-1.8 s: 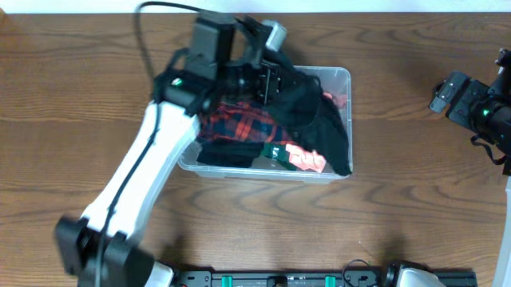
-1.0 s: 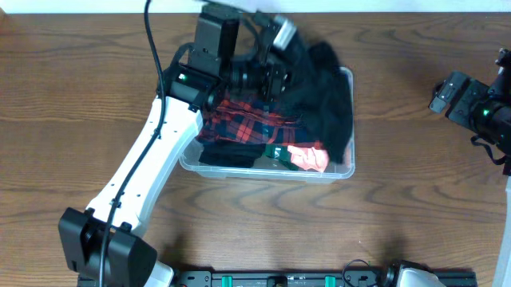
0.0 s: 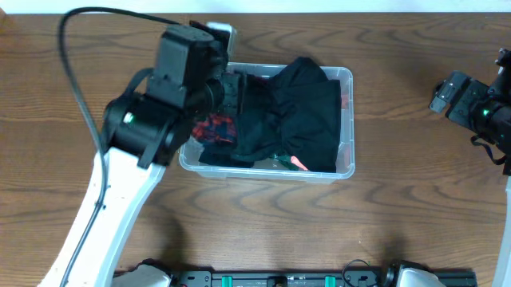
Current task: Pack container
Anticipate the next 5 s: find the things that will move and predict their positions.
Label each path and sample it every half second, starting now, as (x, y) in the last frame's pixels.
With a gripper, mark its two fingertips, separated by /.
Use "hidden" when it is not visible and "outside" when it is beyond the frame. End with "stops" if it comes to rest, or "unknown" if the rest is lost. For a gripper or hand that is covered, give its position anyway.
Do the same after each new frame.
black garment: (287, 116) (285, 117) (284, 118) (284, 119) (281, 122) (279, 123) stops
robot's left gripper: (221, 76)/(248, 80) (250, 109)/(272, 114) (251, 107)/(273, 111) (288, 71)/(310, 82) (284, 95)/(303, 104) (251, 97)/(280, 109) (220, 130)/(247, 135) (208, 109)/(239, 114) (82, 177)/(136, 167) (60, 232)/(116, 210) (62, 211)/(124, 201)

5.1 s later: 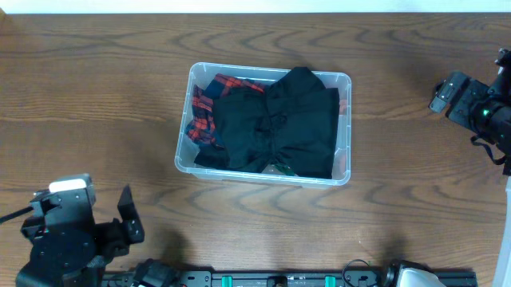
robot's left gripper: (65, 200)/(127, 190) (104, 182)/(157, 178) (128, 188)/(173, 186) (133, 188)/(176, 185) (139, 192)/(180, 190) stops
robot's right gripper: (440, 89)/(485, 113) (440, 89)/(485, 113) (440, 89)/(485, 113) (440, 89)/(485, 113) (440, 89)/(485, 113) (440, 89)/(485, 113) (440, 89)/(485, 113) (434, 110)/(484, 127) (394, 172)/(440, 181) (380, 185)/(421, 192) (373, 190)/(412, 197)

